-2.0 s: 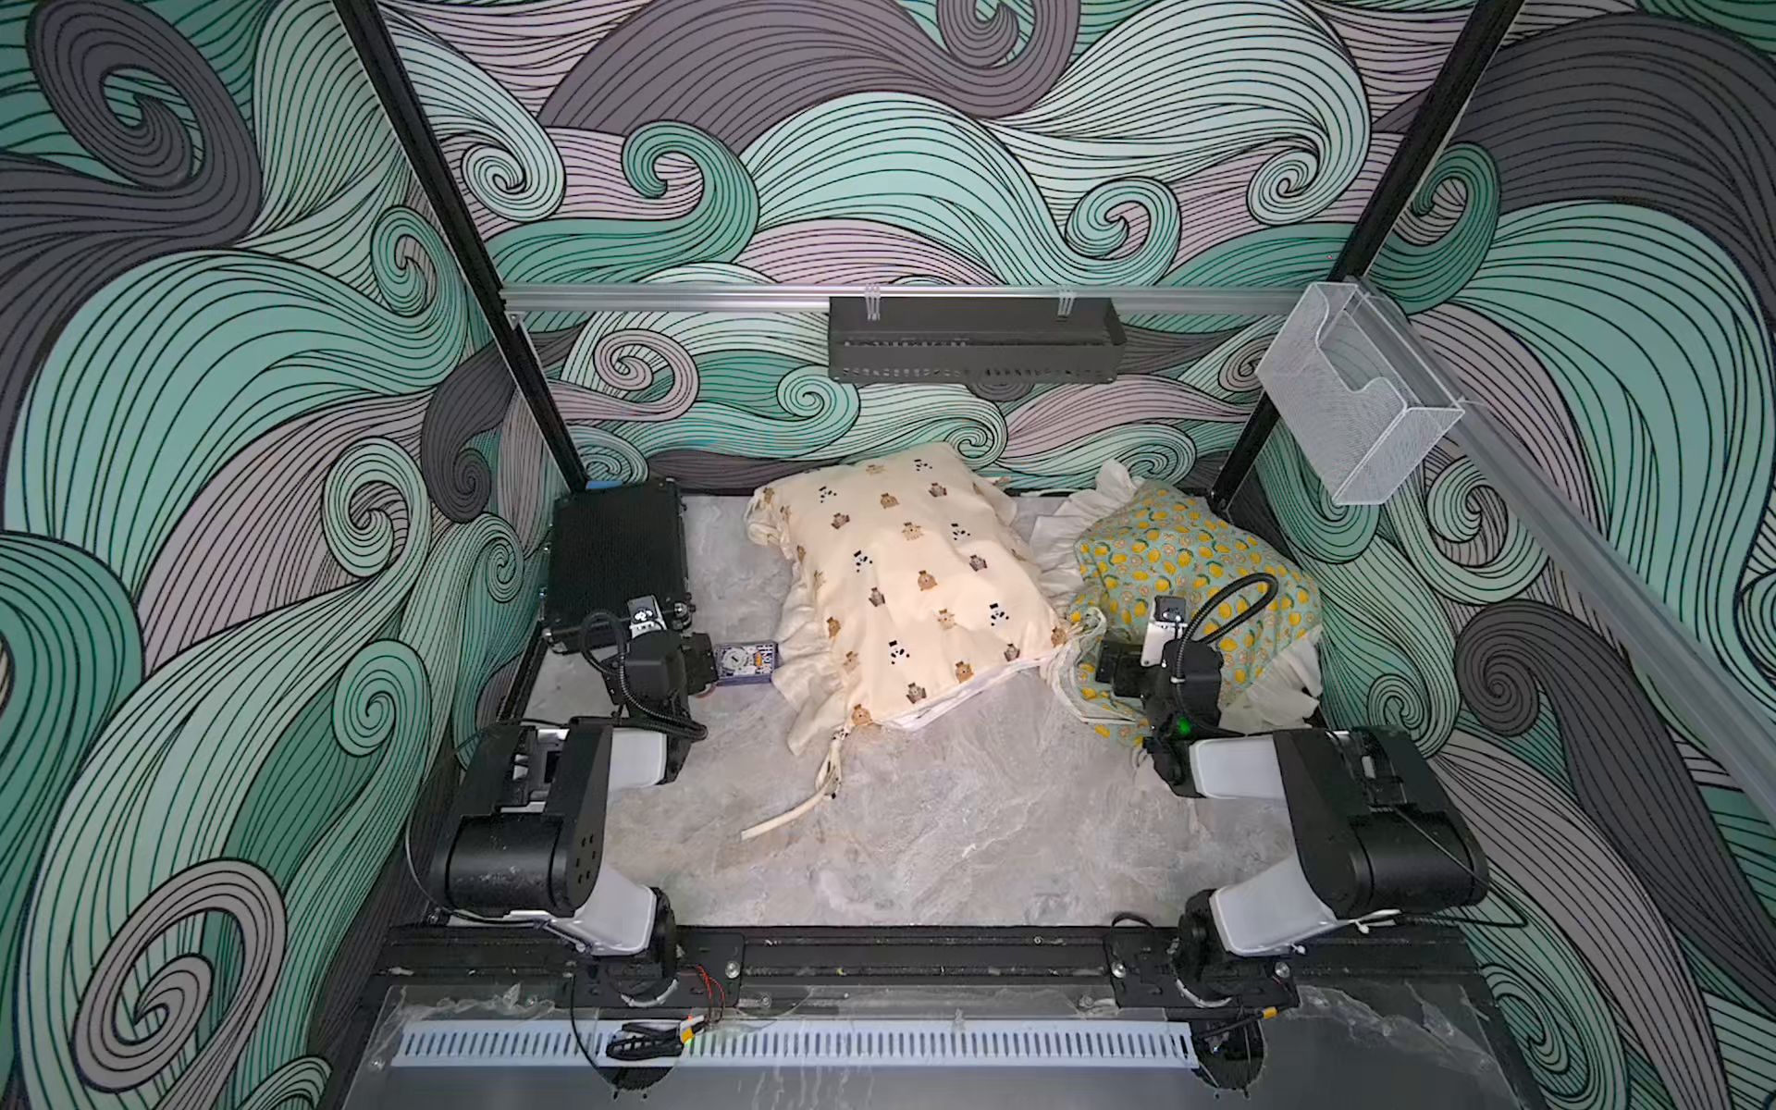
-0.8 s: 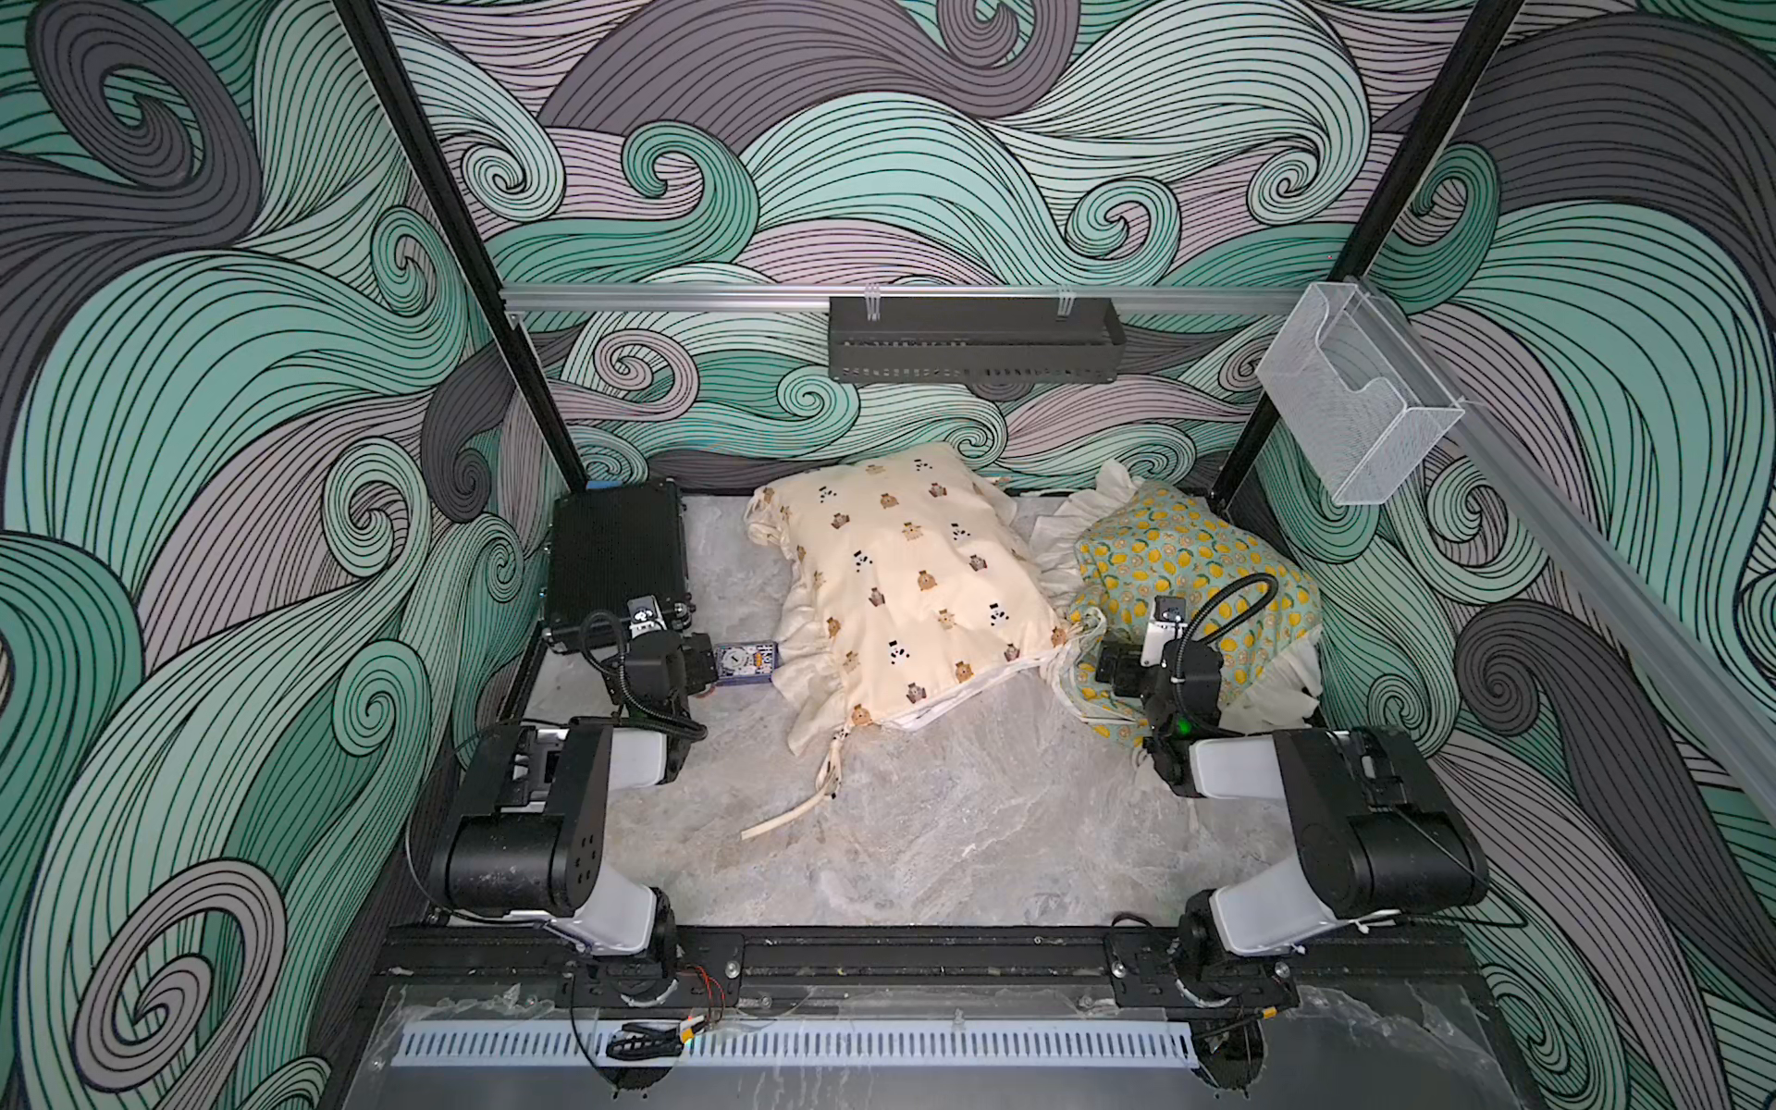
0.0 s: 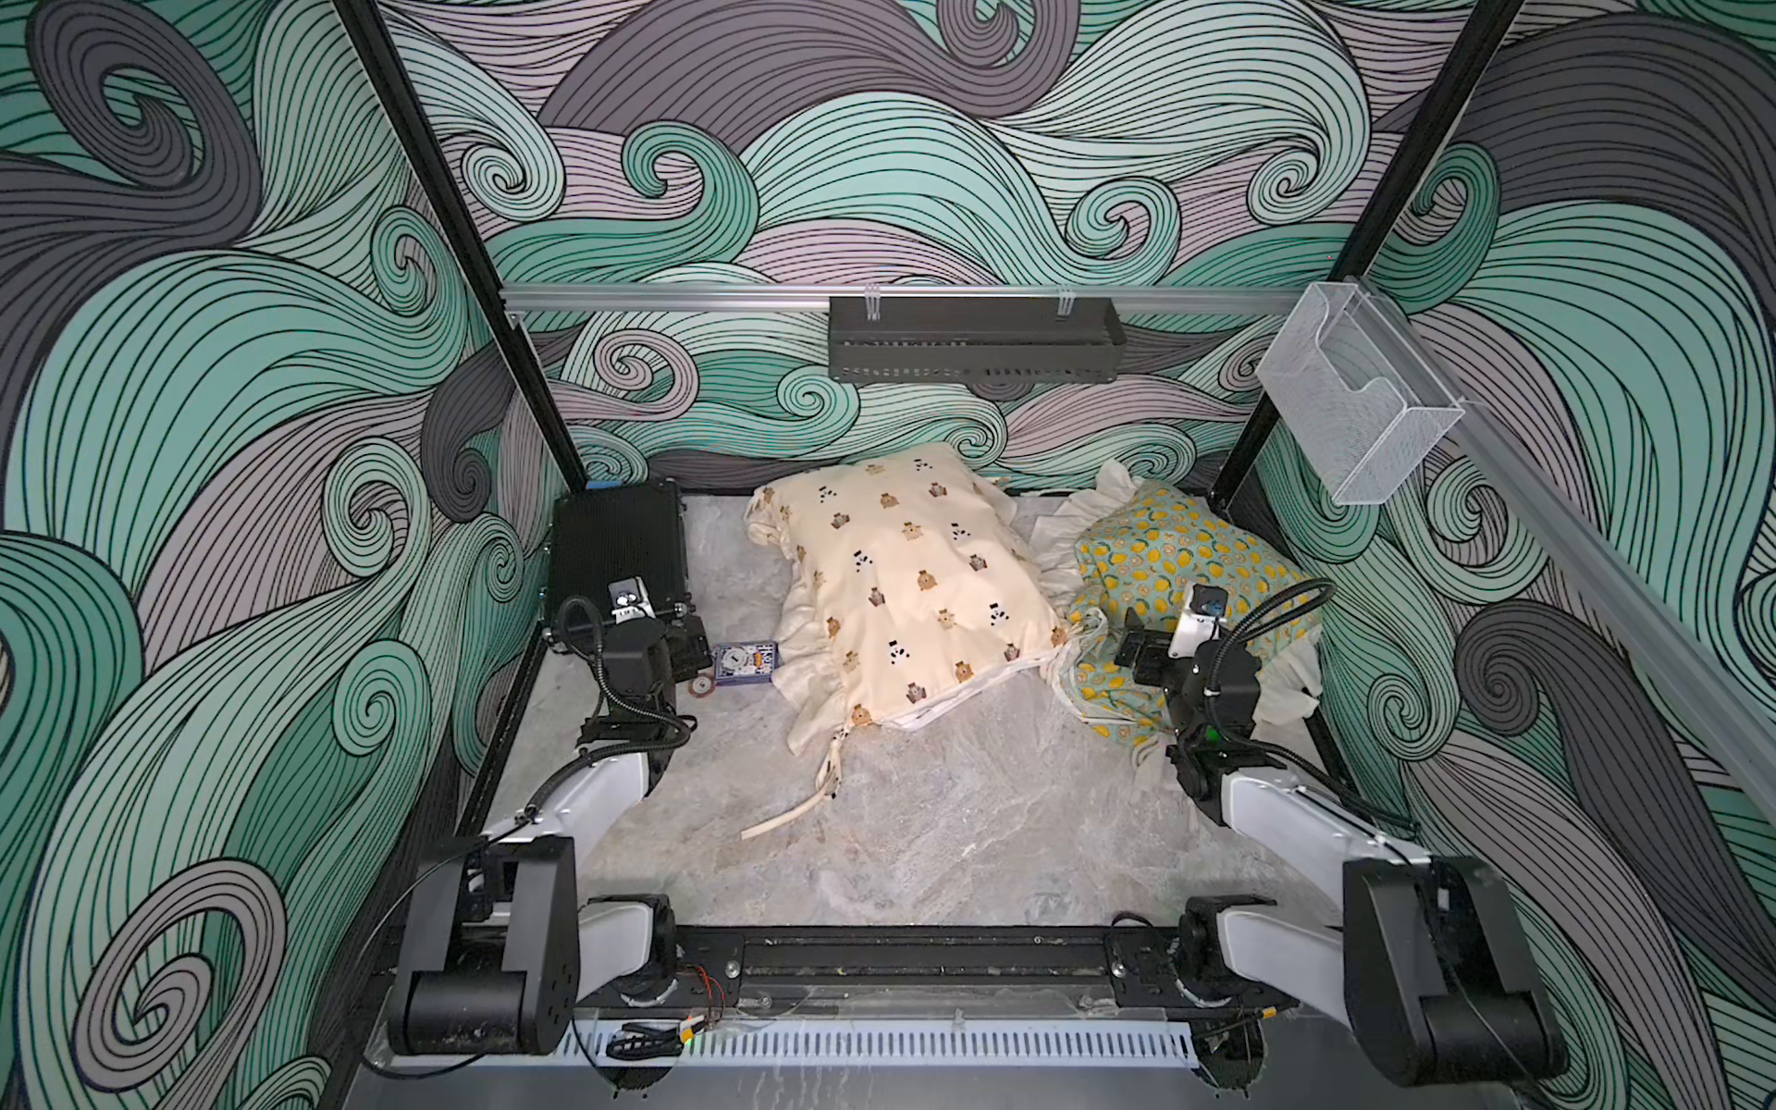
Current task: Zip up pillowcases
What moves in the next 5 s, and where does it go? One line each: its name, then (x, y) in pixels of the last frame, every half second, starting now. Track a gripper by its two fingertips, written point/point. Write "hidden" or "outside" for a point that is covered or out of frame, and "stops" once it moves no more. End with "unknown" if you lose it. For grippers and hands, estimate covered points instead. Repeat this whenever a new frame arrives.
robot's left gripper: (616, 637)/(686, 618) (599, 643)/(655, 595) (644, 667)/(690, 618) (717, 702)/(766, 661) (770, 749)/(816, 710) (803, 747)/(845, 712) (822, 732)/(856, 704) (839, 716)/(855, 704) (849, 702)/(850, 701) (840, 698)/(842, 696) (827, 701)/(829, 699)
robot's right gripper: (1130, 612)/(1202, 621) (1161, 606)/(1222, 642) (1071, 624)/(1127, 648) (942, 700)/(998, 687) (905, 726)/(960, 697) (901, 719)/(958, 688) (902, 716)/(959, 685) (904, 712)/(962, 681) (905, 712)/(963, 680) (911, 717)/(970, 689) (906, 724)/(965, 704)

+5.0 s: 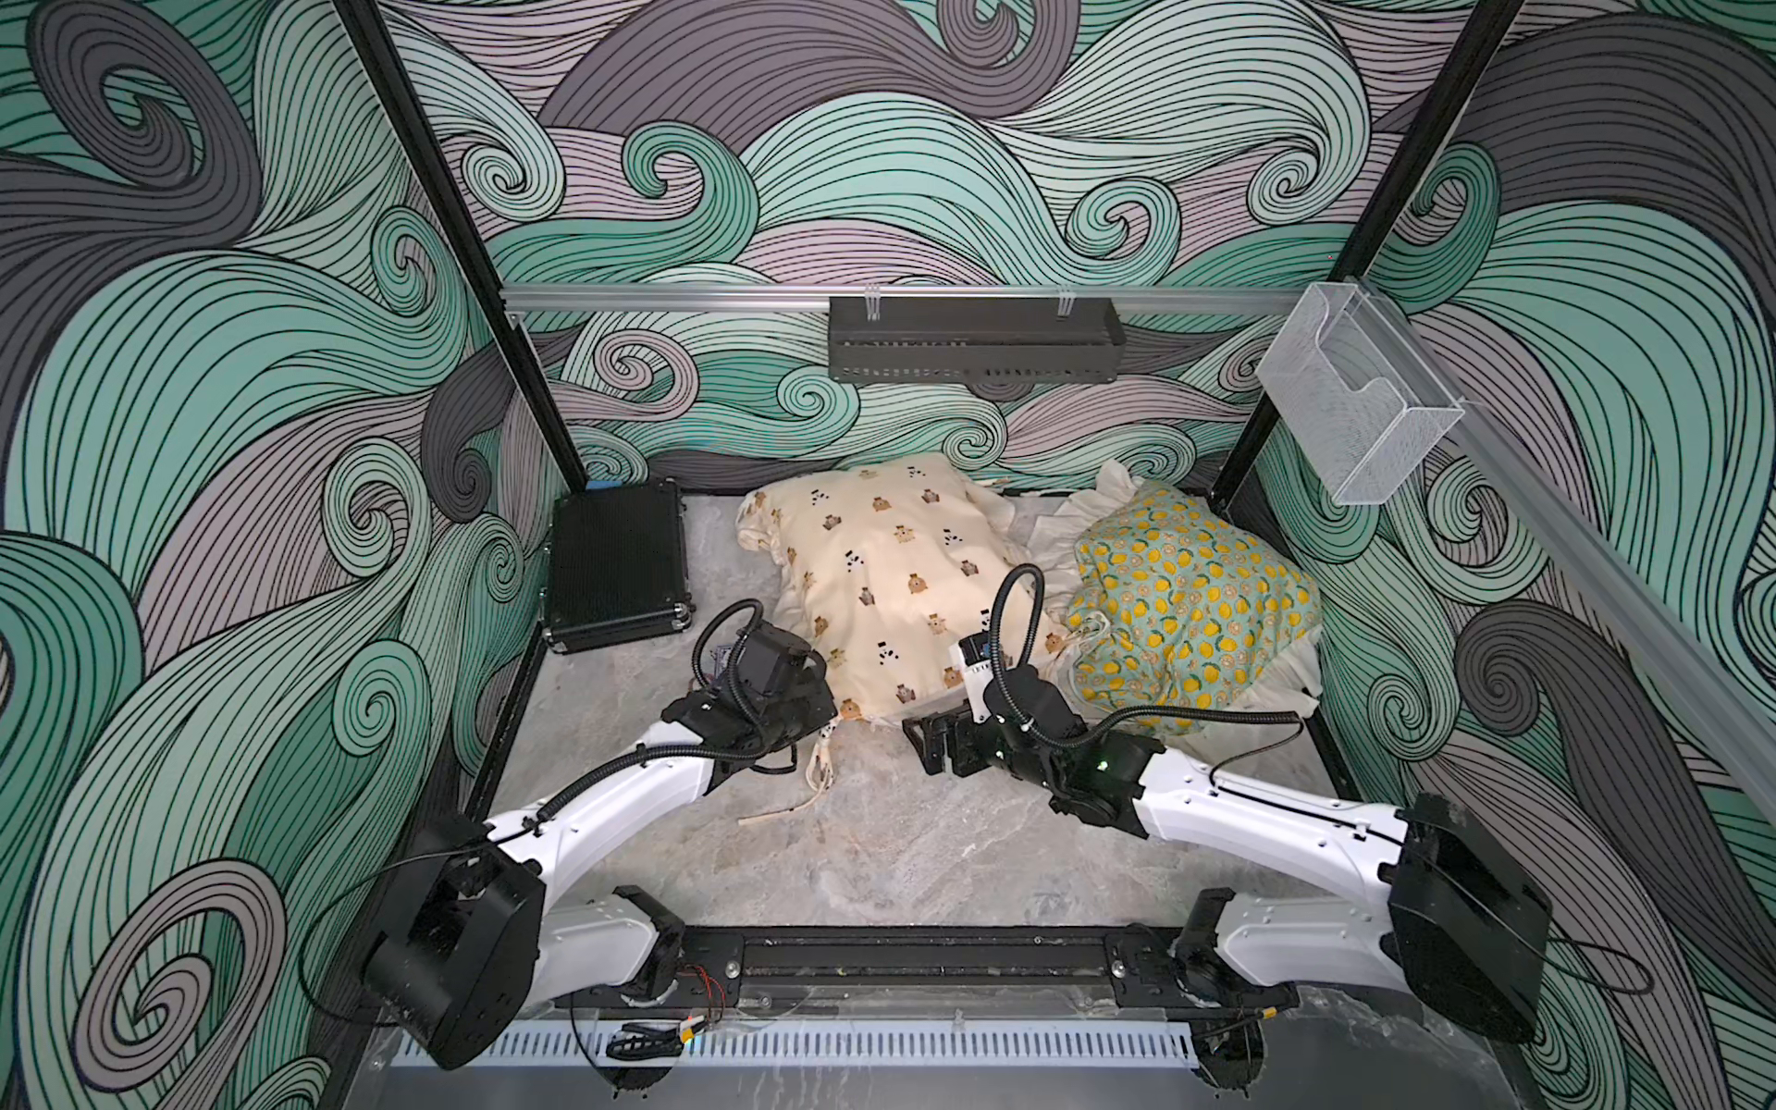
robot's left gripper: (826, 701)/(828, 700) (815, 709)/(817, 708) (812, 714)/(814, 713) (811, 716)/(813, 715) (811, 716)/(813, 715) (812, 717)/(814, 715) (813, 717)/(814, 716) (813, 717)/(815, 716) (811, 715)/(813, 714) (798, 703)/(800, 702) (780, 703)/(782, 701)
robot's right gripper: (904, 726)/(962, 706) (875, 778)/(928, 754) (850, 776)/(881, 762) (855, 761)/(875, 752) (851, 750)/(867, 742) (850, 746)/(868, 738) (854, 739)/(867, 733) stops

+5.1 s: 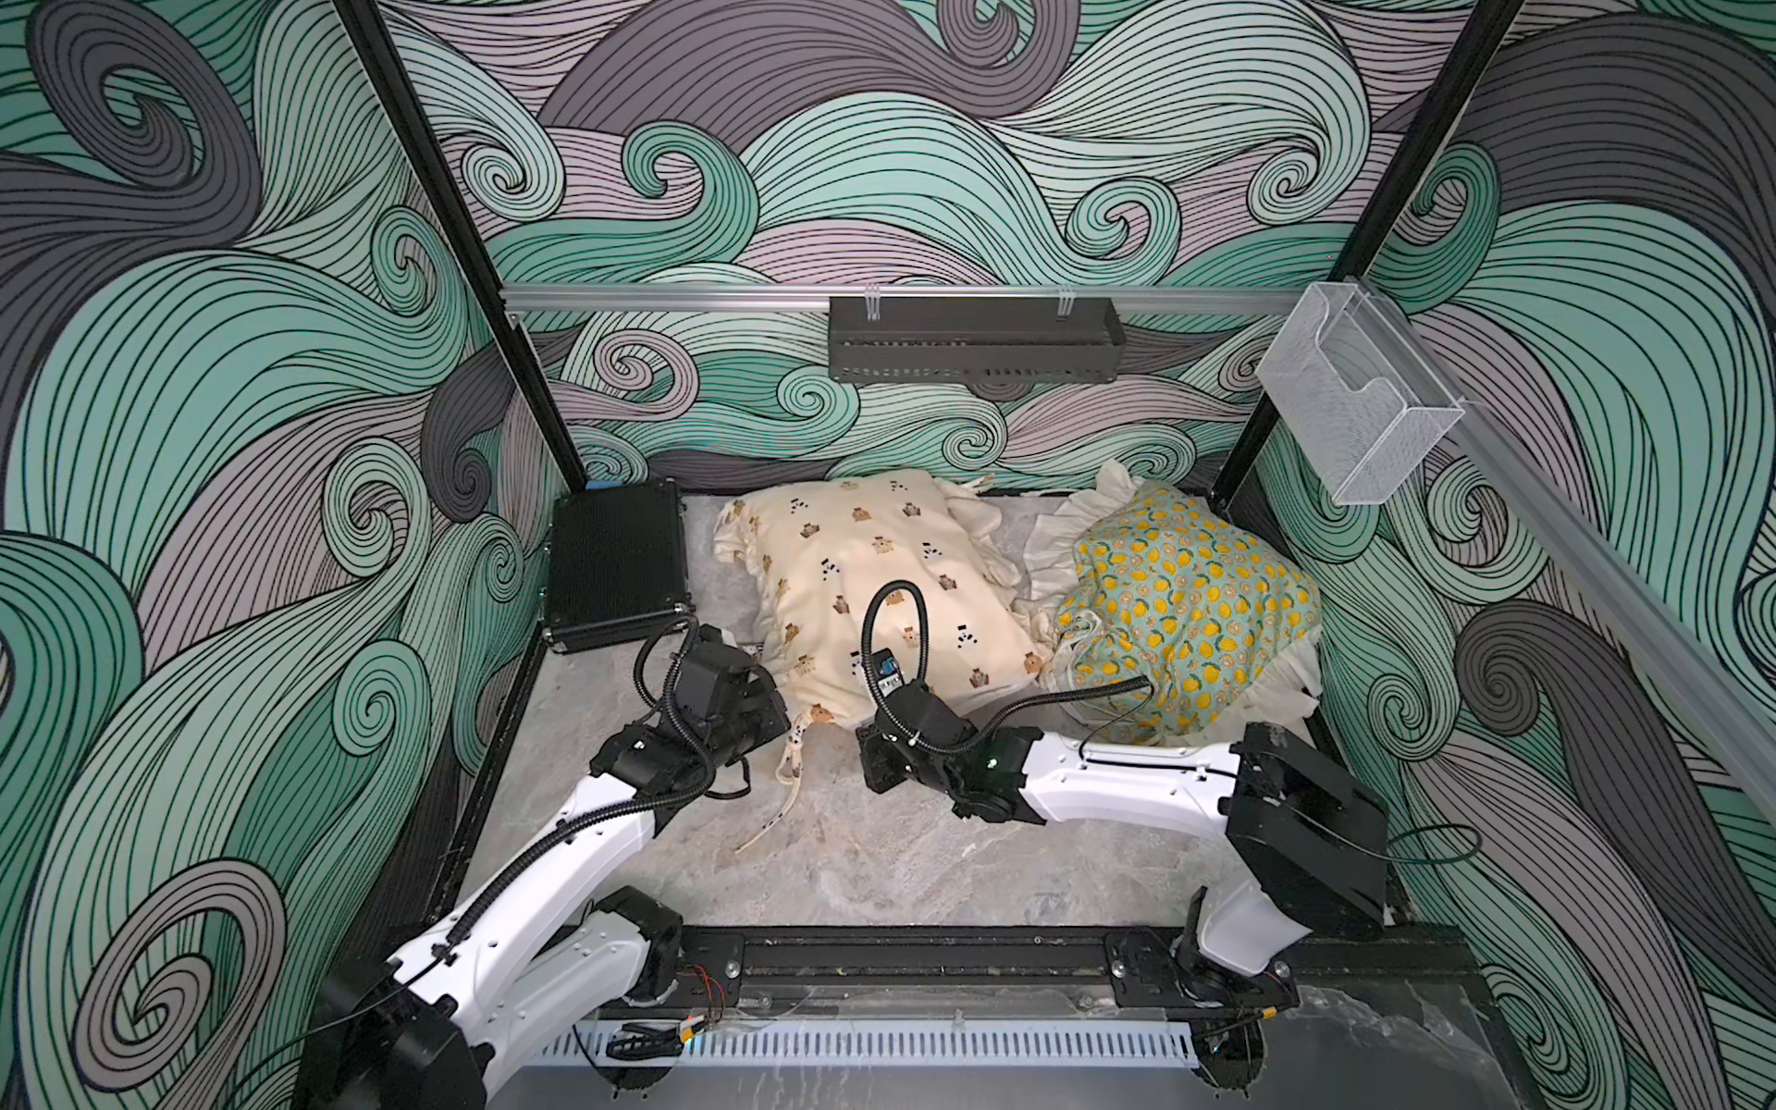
cream animal-print pillow: (874, 597) (867, 601) (858, 606) (842, 609) (821, 614) (811, 618) stops
robot's left gripper: (777, 702)/(779, 701) (765, 703)/(767, 702) (729, 701)/(731, 700) (691, 697)/(693, 696) (653, 688)/(655, 686) (658, 688)/(661, 684) (655, 687)/(685, 648) (730, 660)/(772, 627) (853, 652)/(899, 634) (936, 655)/(982, 646) (888, 678)/(935, 667)
robot's right gripper: (860, 732)/(862, 731) (865, 739)/(867, 737) (906, 737)/(908, 736) (956, 729)/(958, 728) (958, 736)/(960, 735) (936, 746)/(944, 743) (948, 685)/(993, 675) (999, 606)/(1065, 604) (1013, 578)/(1073, 582) (1036, 611)/(1086, 619) (1039, 638)/(1064, 643)

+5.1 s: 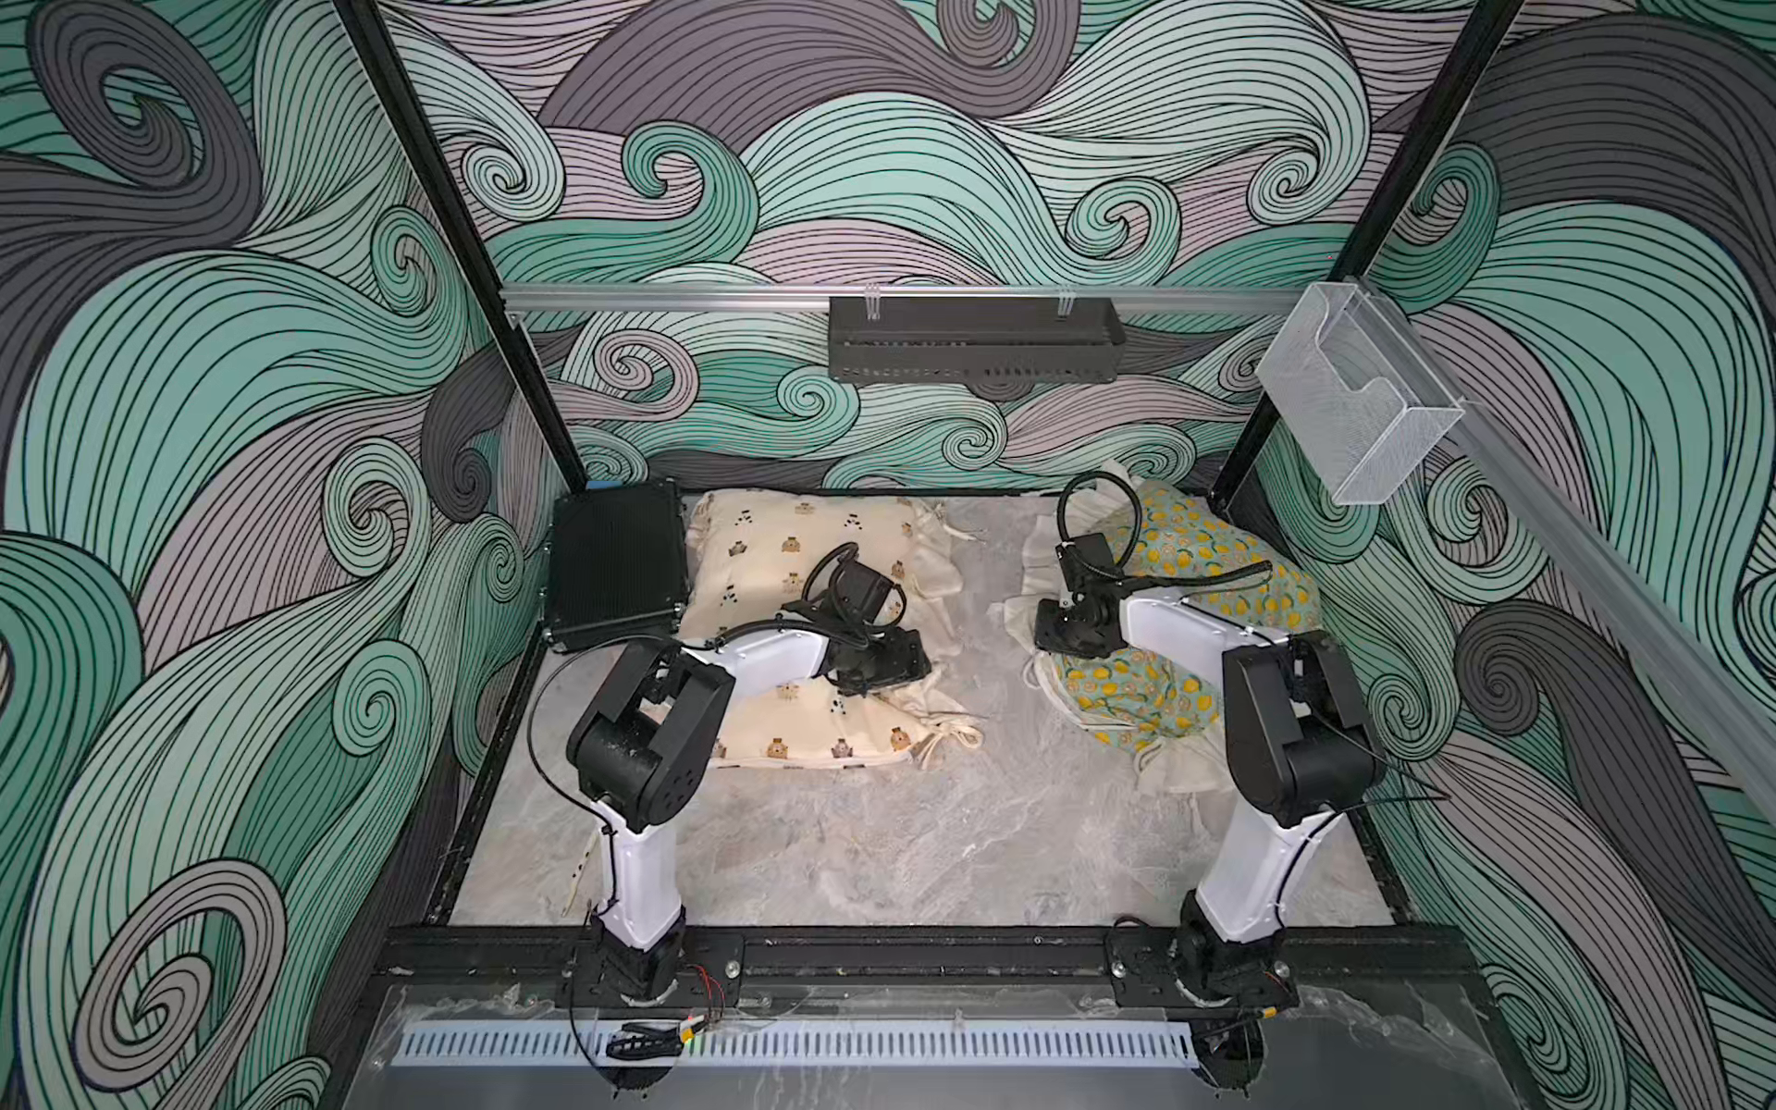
green lemon-print pillow: (1177, 616) (1138, 644) (1112, 657) (1107, 658) (1107, 658) (1107, 658) (1107, 658) (1103, 656) (1096, 644) (1088, 628) (1082, 618)
robot's left gripper: (881, 680)/(928, 668) (857, 668)/(904, 653) (873, 660)/(917, 638) (915, 678)/(949, 653) (932, 682)/(958, 658) (942, 686)/(961, 668) (957, 679)/(965, 671) (957, 674)/(959, 673) (946, 678)/(947, 676) (937, 684)/(939, 683) (956, 701)/(958, 700)
robot's right gripper: (1040, 636)/(1061, 640) (985, 651)/(993, 651) (978, 694)/(1006, 692) (1040, 690)/(1086, 704) (1084, 698)/(1147, 727) (1086, 730)/(1150, 763) (1082, 731)/(1143, 765) (1083, 722)/(1141, 759) (1104, 689)/(1159, 732) (1101, 646)/(1153, 686) (1108, 615)/(1162, 652)

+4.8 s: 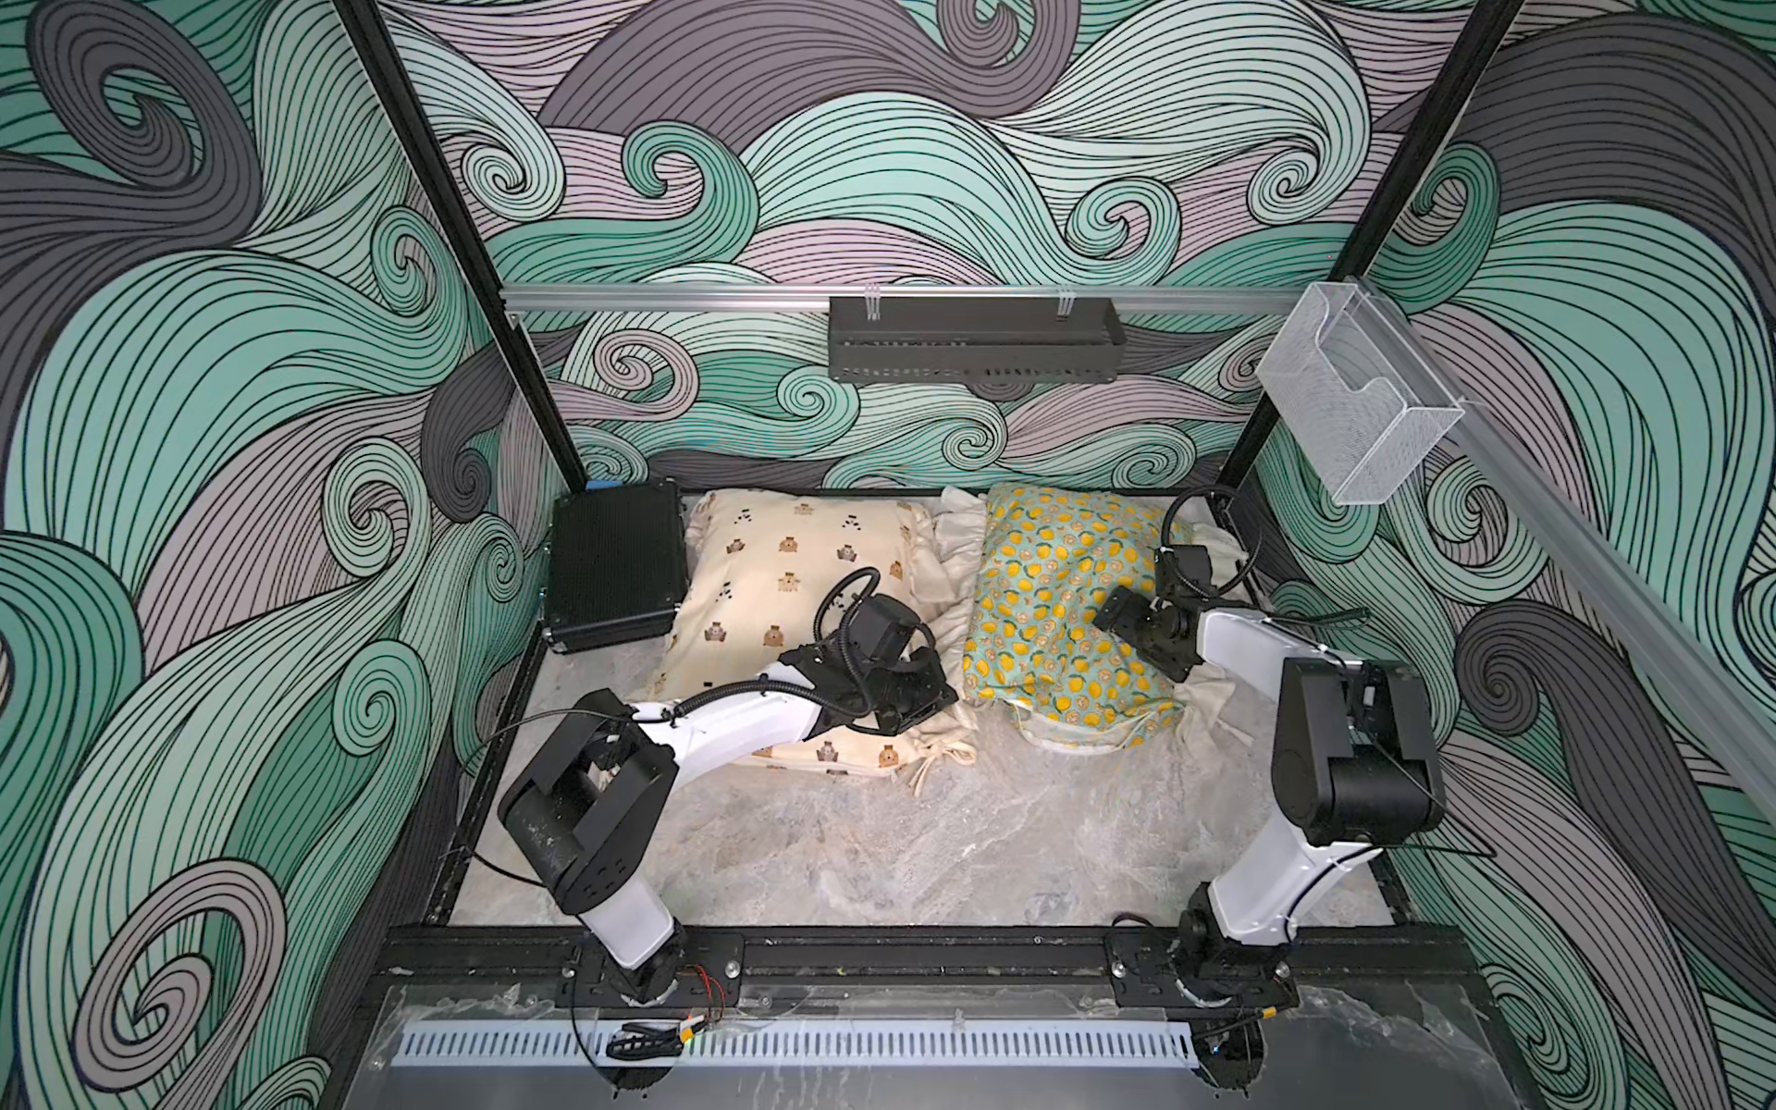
robot's right gripper: (1104, 617)/(1157, 655) (1082, 626)/(1138, 660) (1026, 725)/(1069, 731) (977, 770)/(1003, 770) (961, 746)/(982, 747) (959, 734)/(981, 736) (960, 722)/(977, 725) (963, 720)/(973, 721) (966, 717)/(969, 718) (966, 733)/(968, 733) (973, 748)/(975, 748)

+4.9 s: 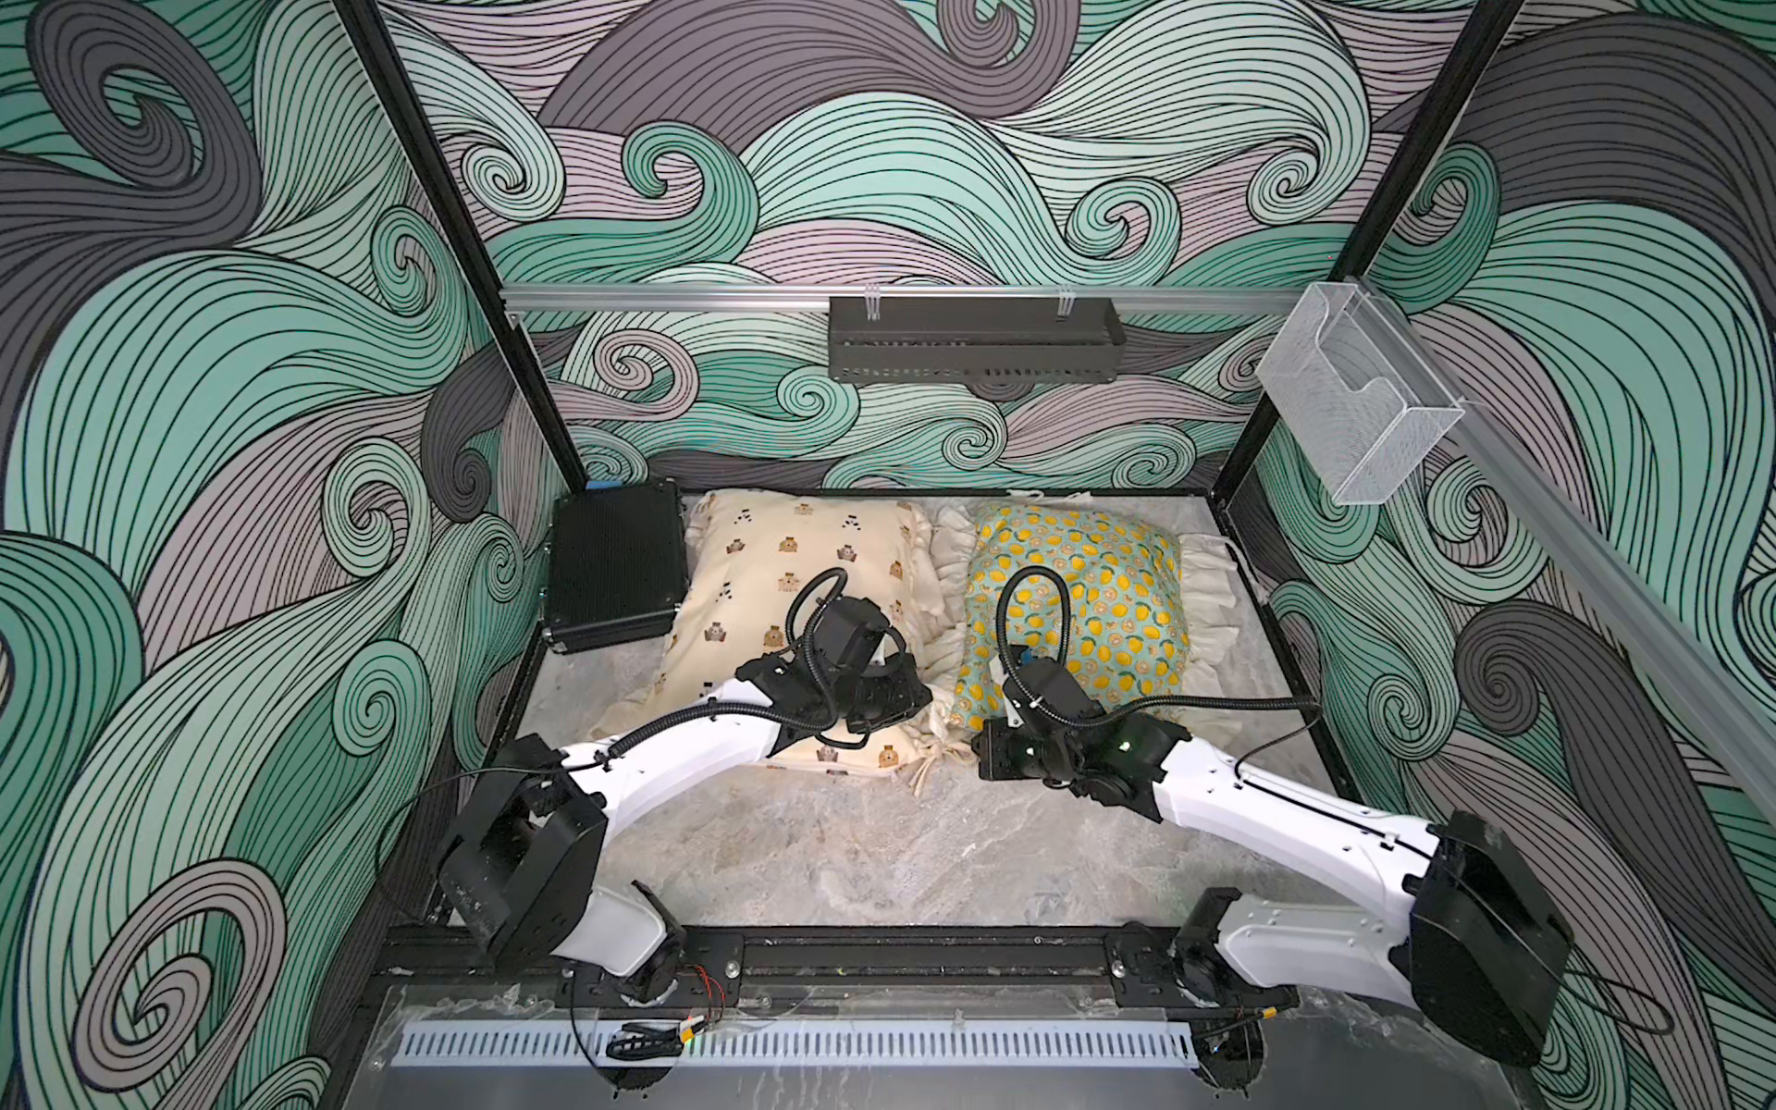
robot's left gripper: (929, 698)/(930, 697) (917, 730)/(944, 713) (933, 733)/(963, 706) (957, 722)/(970, 709) (965, 712)/(967, 710) stops
robot's right gripper: (973, 746)/(976, 746) (977, 750)/(979, 750) (976, 754)/(978, 754) (977, 762)/(980, 762) (981, 767)/(985, 767) (978, 773)/(982, 774) (979, 767)/(995, 768) (976, 774)/(999, 773) (959, 757)/(980, 755) (959, 745)/(976, 743) (972, 741)/(979, 740)

